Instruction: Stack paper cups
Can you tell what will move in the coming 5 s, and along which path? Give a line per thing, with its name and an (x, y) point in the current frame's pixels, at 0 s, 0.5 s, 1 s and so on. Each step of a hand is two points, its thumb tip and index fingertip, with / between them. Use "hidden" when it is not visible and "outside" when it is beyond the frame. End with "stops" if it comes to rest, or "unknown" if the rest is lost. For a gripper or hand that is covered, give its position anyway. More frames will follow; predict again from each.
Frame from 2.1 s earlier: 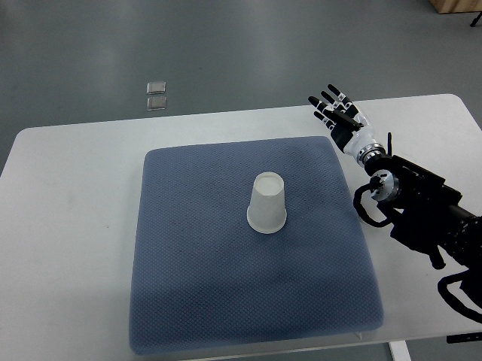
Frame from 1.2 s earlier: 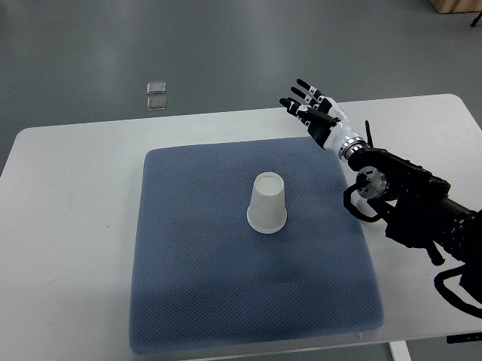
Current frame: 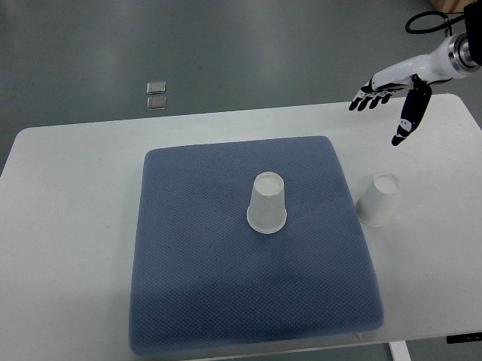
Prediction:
white paper cup: (378, 200) (378, 200) (378, 200) (378, 200) (378, 200) (378, 200) (378, 197) (388, 172) (401, 119) (395, 70) (319, 86)
black and white robot hand: (394, 144)/(350, 108) (405, 149)/(367, 111) (396, 182)/(370, 142) (396, 200)/(372, 158) (395, 207)/(373, 166) (390, 205)/(369, 172) (384, 199)/(367, 175) (393, 173)/(380, 154) (409, 118)/(392, 99) (405, 68)/(380, 48) (328, 85)/(300, 66)

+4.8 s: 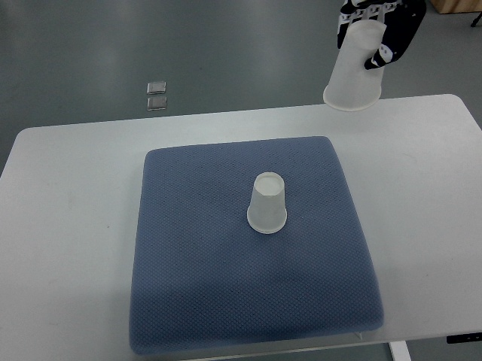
white paper cup: (356, 67) (264, 115) (261, 134) (266, 143) (271, 148) (271, 157) (271, 163) (271, 169) (268, 188) (267, 198) (267, 198)
black and white robot hand: (367, 66)/(339, 47) (271, 112)/(245, 94) (268, 133)/(245, 115) (274, 141)/(251, 123) (279, 146)/(257, 127) (280, 155)/(258, 136) (280, 161)/(259, 143) (281, 169)/(260, 148) (282, 173)/(254, 141) (270, 154)/(251, 115) (264, 129)/(266, 91)

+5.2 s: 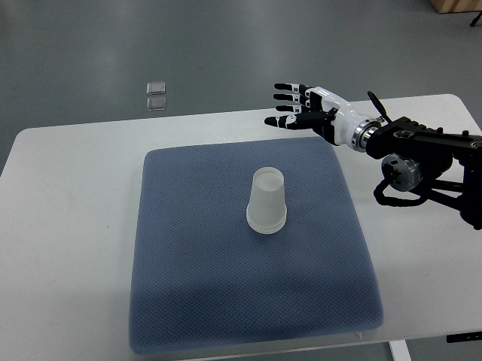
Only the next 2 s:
black and white robot hand: (266, 121)/(276, 86) (302, 96)/(317, 74) (331, 104)/(339, 71) (330, 106)/(342, 82) (315, 98)/(330, 76)

